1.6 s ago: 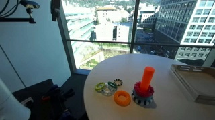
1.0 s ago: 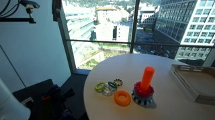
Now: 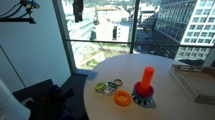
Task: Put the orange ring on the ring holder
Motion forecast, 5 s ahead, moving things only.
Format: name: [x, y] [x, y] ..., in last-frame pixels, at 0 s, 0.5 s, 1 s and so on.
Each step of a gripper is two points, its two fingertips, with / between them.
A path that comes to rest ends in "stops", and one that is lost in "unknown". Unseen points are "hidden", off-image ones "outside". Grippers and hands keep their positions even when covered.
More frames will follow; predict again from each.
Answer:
gripper: [80, 21]/[77, 22] [93, 31]/[89, 30] [103, 46]/[100, 43] [110, 63]/[107, 56] [112, 71]/[110, 62] [112, 71]/[110, 63] [119, 82]/[117, 71] [124, 97]/[122, 84] [125, 107]/[123, 93] [126, 112]/[124, 98] [125, 113]/[124, 99]

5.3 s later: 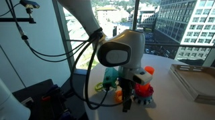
orange ring: [123, 98] [126, 97] [128, 86] [131, 73] [136, 63] [142, 57] [147, 59] [151, 64] [153, 67] [152, 68] [150, 67]
gripper: [125, 112]/[124, 101] [125, 104]/[125, 101] [128, 92]/[128, 90] [131, 79]/[131, 77] [137, 68]/[137, 66] [142, 61]/[141, 60] [148, 64]/[148, 62] [152, 69]/[151, 68] [153, 73]/[153, 71] [153, 73]/[152, 72] [153, 77]/[151, 69]

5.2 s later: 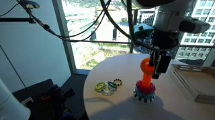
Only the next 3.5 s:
orange ring: [148, 66] [148, 83] [147, 85] stops
gripper: [154, 78]/[151, 67] [155, 78]/[151, 66] [151, 78]/[146, 66] [145, 73]/[138, 62] [134, 66]/[126, 58] [113, 60]/[107, 54] [96, 52]/[93, 47] [85, 45]/[82, 40]

